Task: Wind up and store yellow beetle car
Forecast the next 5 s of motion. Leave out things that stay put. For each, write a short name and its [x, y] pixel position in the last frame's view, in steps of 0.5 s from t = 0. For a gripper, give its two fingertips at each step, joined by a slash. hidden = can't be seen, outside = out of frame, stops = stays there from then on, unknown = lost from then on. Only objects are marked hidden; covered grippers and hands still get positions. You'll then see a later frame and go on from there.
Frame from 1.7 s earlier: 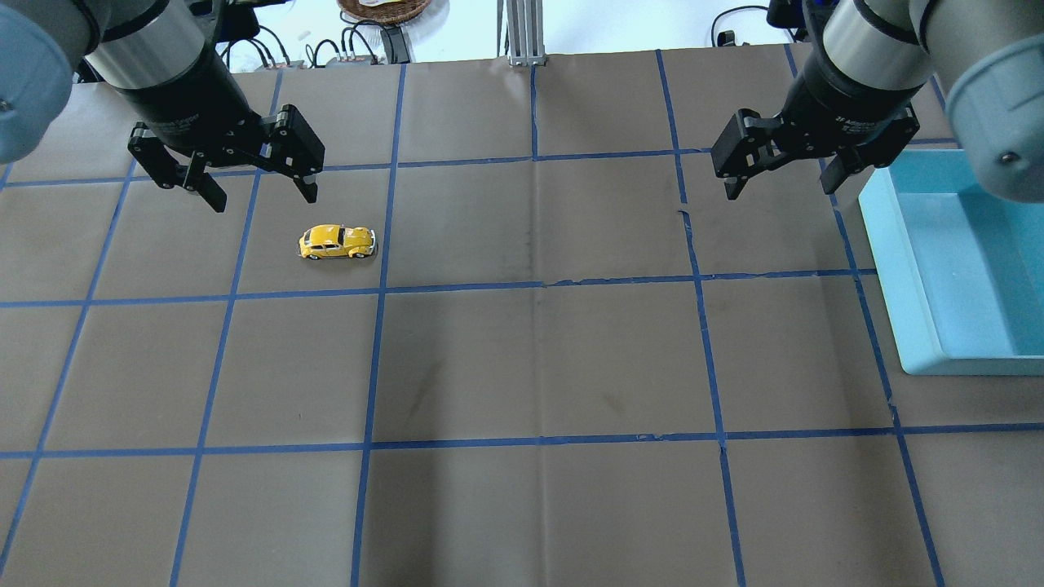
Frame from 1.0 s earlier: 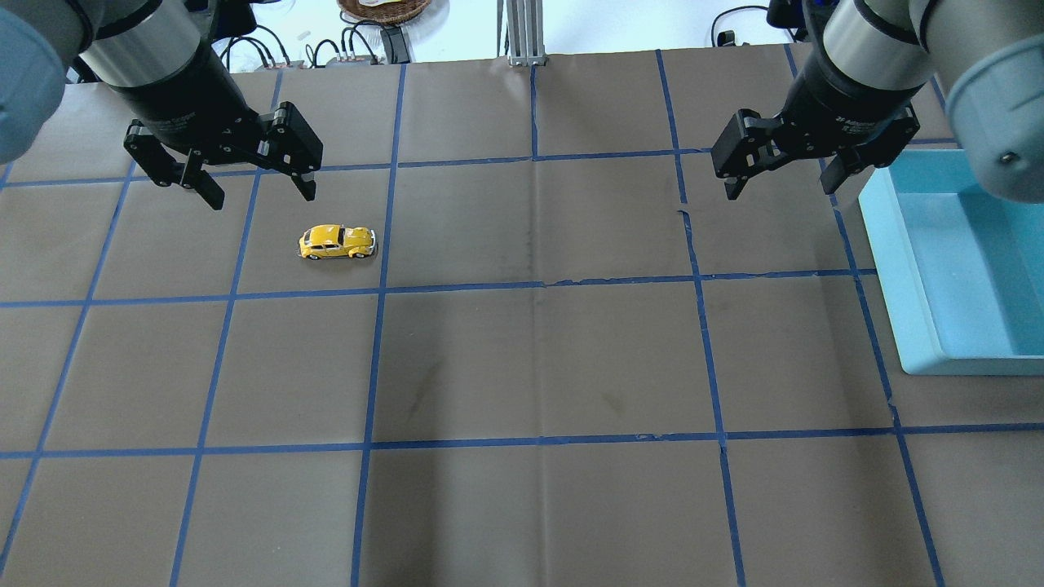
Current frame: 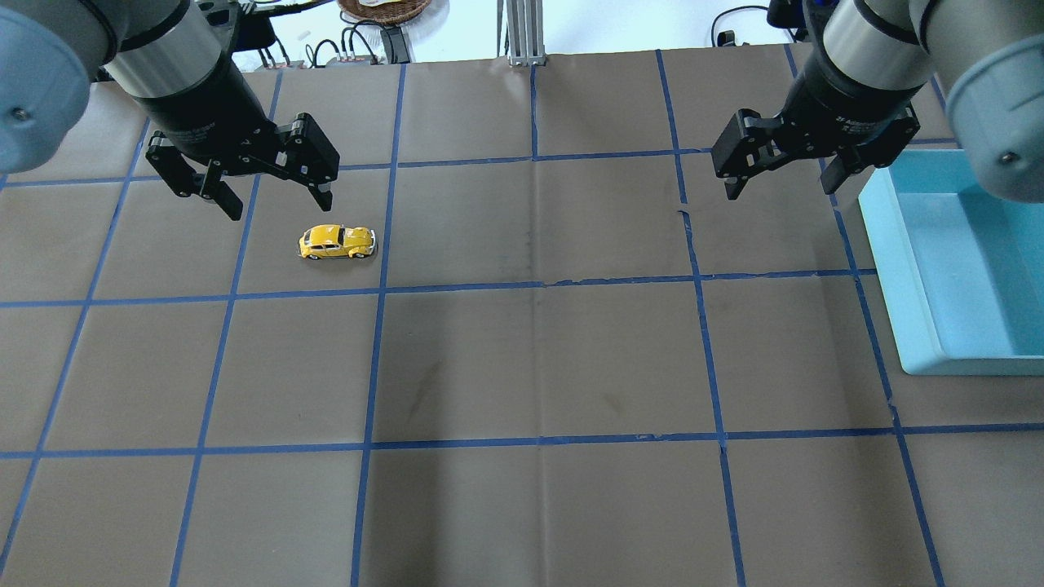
robot's left gripper: [243, 214]/[325, 205] [237, 227]/[318, 224] [226, 200]/[289, 222] [258, 209]/[298, 241] [288, 204]/[306, 246] [308, 197]/[318, 241] [323, 208]/[326, 252] [326, 212]/[325, 257] [327, 213]/[325, 258] [330, 217]/[329, 261] [333, 221]/[331, 262]

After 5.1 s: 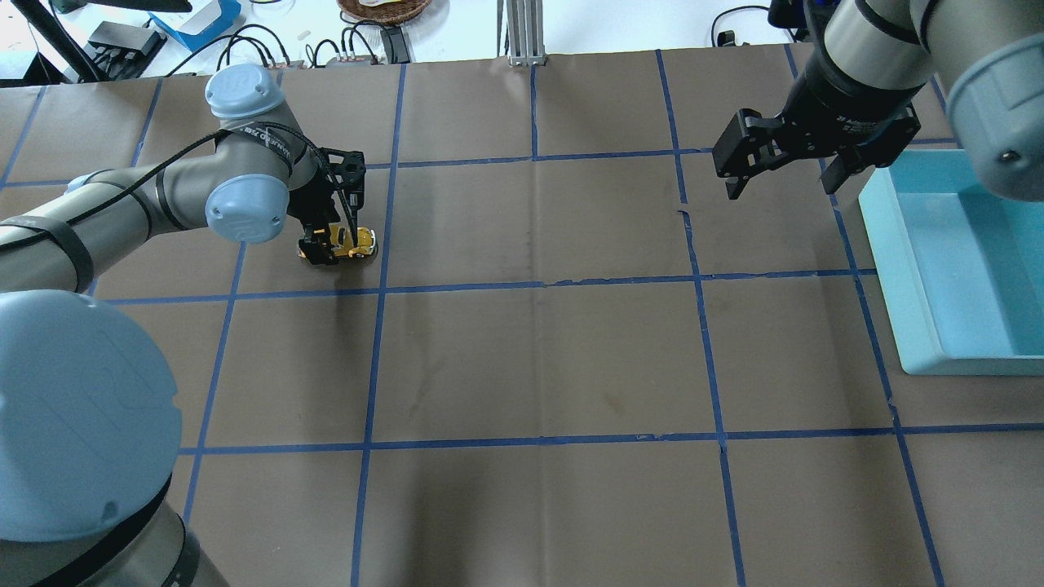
yellow toy beetle car: [338, 243] [335, 241] [336, 243] [337, 245] [338, 248] [337, 250] [328, 251] [320, 252] [311, 253] [303, 256] [290, 259]
robot's left gripper: [333, 222]/[332, 262] [332, 230]/[331, 253] [331, 229]/[331, 252] [341, 234]/[341, 257] [339, 236]/[339, 259] [334, 236]/[334, 259] [326, 236]/[326, 259] [320, 237]/[321, 259] [308, 242]/[309, 265] [298, 245]/[299, 267] [287, 249]/[288, 271]

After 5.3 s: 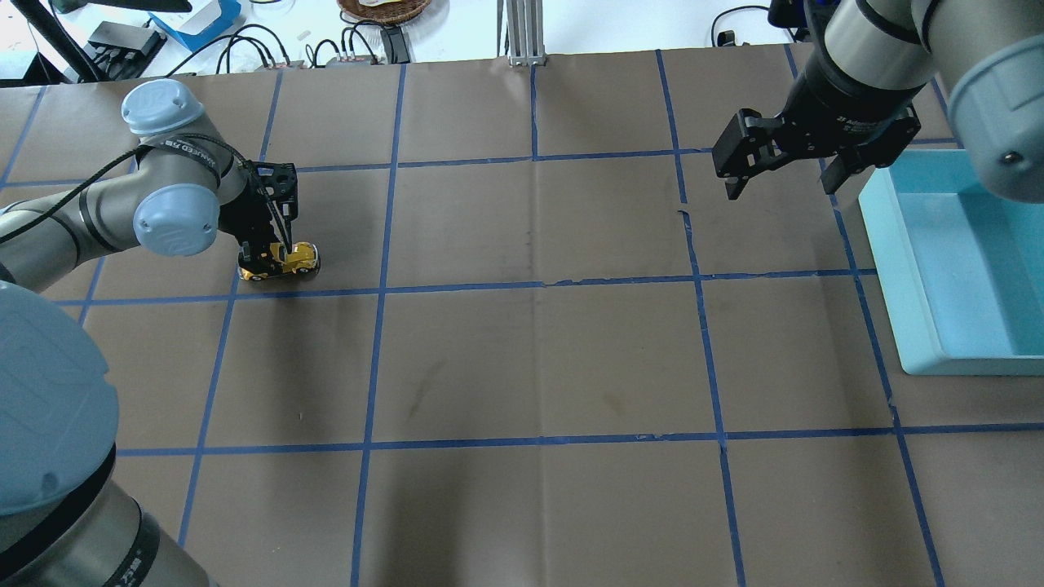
yellow toy beetle car: [279, 261] [275, 261] [277, 261] [277, 261] [277, 261] [277, 261] [297, 257] [343, 249] [390, 242] [425, 234] [446, 232]
robot's left gripper: [275, 251]/[276, 273] [269, 249]/[270, 273] [250, 219]/[253, 263] [226, 199]/[232, 247] [188, 218]/[196, 263] [209, 233]/[217, 273] [234, 221]/[242, 261] [231, 213]/[240, 253] [235, 196]/[256, 234] [276, 192]/[323, 221] [292, 222]/[360, 233]

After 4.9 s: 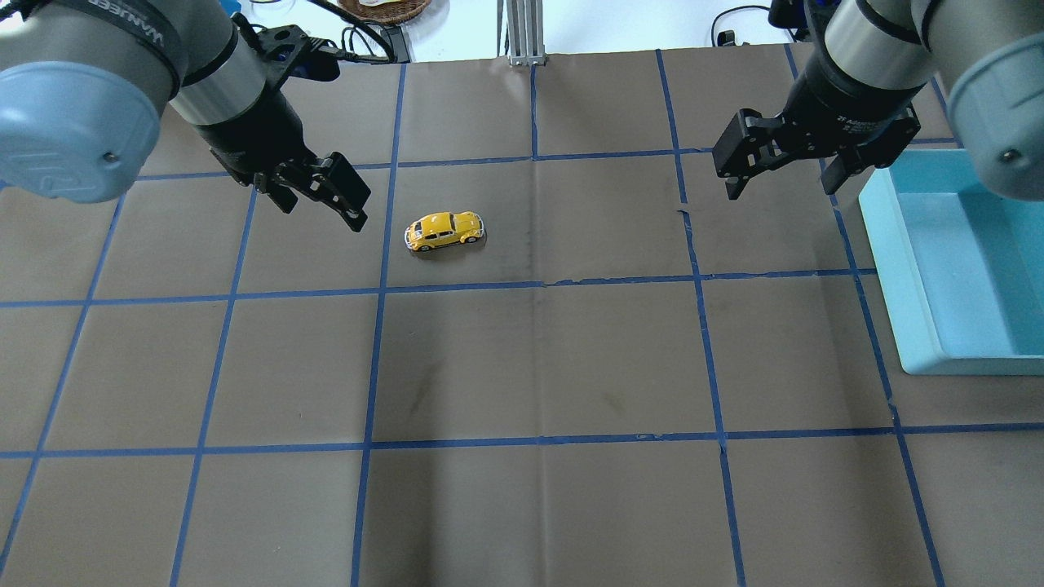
robot's left gripper: [294, 209]/[358, 226] [272, 249]/[351, 251] [242, 265]/[326, 269] [210, 241]/[296, 246] [238, 221]/[320, 223] [244, 225]/[326, 226] [244, 226]/[325, 226] [241, 225]/[323, 225] [237, 225]/[319, 225] [229, 225]/[311, 224] [223, 224]/[305, 223]
robot's right gripper: [734, 191]/[822, 187] [733, 192]/[822, 188] [733, 192]/[822, 188] [732, 192]/[821, 188] [732, 192]/[820, 188] [731, 195]/[819, 191] [699, 212]/[783, 211] [628, 214]/[703, 236] [601, 224]/[652, 275] [599, 220]/[621, 281] [565, 203]/[583, 258]

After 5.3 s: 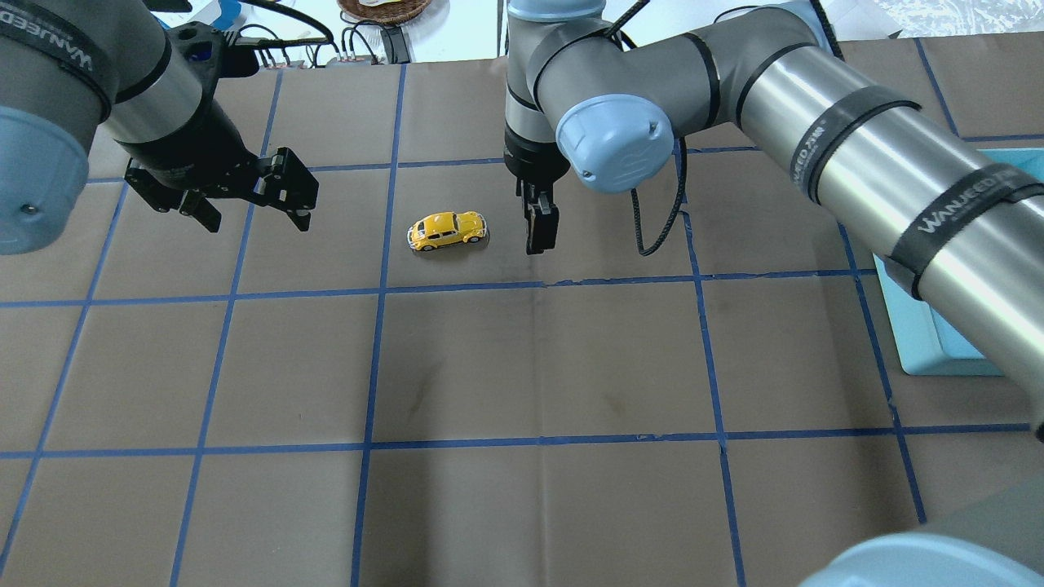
yellow toy beetle car: [447, 232] [449, 231] [450, 230] [452, 230] [454, 230] [458, 232] [460, 238] [461, 229] [466, 214] [513, 192] [619, 178]
robot's right gripper: [526, 196]/[536, 250] [485, 195]/[491, 246] [451, 193]/[456, 241] [444, 189]/[447, 236] [451, 206]/[455, 251] [459, 214]/[463, 258] [461, 223]/[464, 257] [460, 223]/[464, 247] [462, 200]/[468, 226] [501, 176]/[515, 201] [611, 163]/[636, 186]

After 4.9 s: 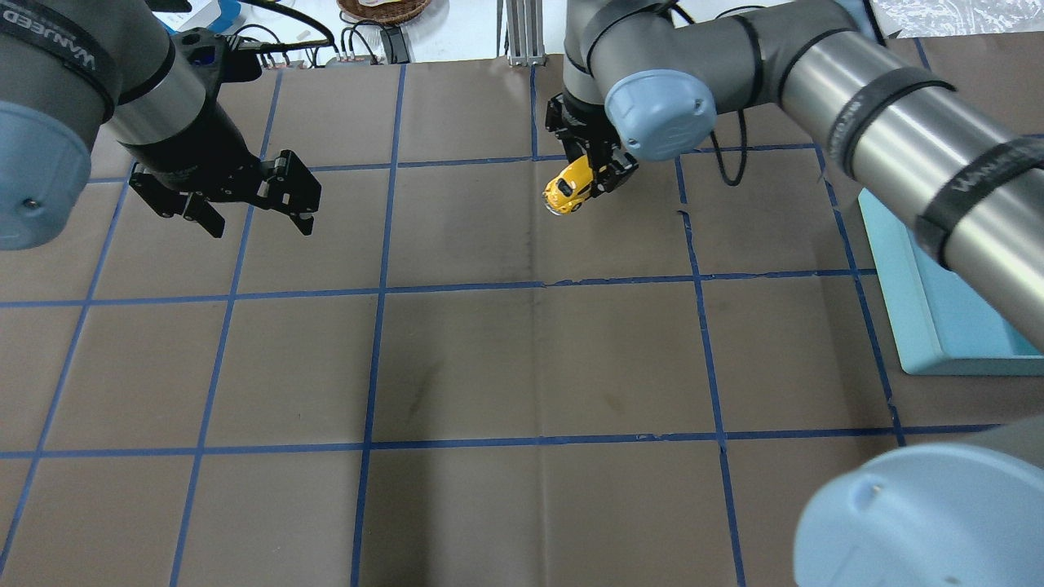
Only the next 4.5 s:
yellow toy beetle car: [576, 181] [733, 193] [868, 214] [990, 235] [1017, 255] [1011, 261] [996, 268] [981, 276] [973, 283] [969, 287]
robot's left gripper: [226, 231]/[308, 228] [237, 233]/[318, 227] [258, 230]/[338, 223] [273, 223]/[352, 217] stops
robot's right gripper: [576, 167]/[597, 191] [719, 172]/[753, 193] [850, 198]/[891, 212] [958, 221]/[1002, 225] [991, 246]/[1032, 247] [984, 253]/[1022, 254] [975, 259]/[1011, 261] [959, 271]/[993, 273] [952, 277]/[987, 279] [953, 265]/[1016, 269]

